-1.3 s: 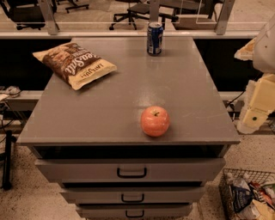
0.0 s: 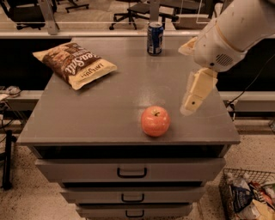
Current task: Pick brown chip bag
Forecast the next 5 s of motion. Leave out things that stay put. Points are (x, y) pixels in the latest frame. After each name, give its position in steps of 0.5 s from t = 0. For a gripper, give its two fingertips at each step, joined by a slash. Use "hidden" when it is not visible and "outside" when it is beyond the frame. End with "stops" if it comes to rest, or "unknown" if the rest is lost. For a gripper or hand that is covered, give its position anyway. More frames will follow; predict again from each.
brown chip bag: (74, 64) (74, 64) (74, 64) (74, 64) (74, 64) (74, 64) (74, 64) (72, 63) (73, 61) (73, 57) (68, 48)
robot gripper with beige fingers: (186, 113)/(179, 51) (166, 104)/(164, 45) (143, 94)/(148, 40) (119, 84)/(132, 38) (99, 79)/(117, 40) (86, 76)/(105, 43) (77, 77)/(97, 47) (76, 72)/(89, 54) (77, 63)/(85, 53) (77, 53)/(82, 47) (75, 43)/(80, 37)

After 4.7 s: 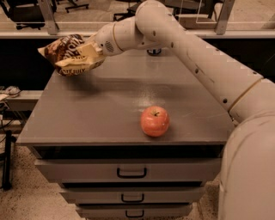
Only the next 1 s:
brown chip bag: (72, 55) (74, 48) (93, 47)
robot gripper with beige fingers: (75, 49)/(80, 44) (81, 42)/(86, 36) (98, 40)/(103, 34)

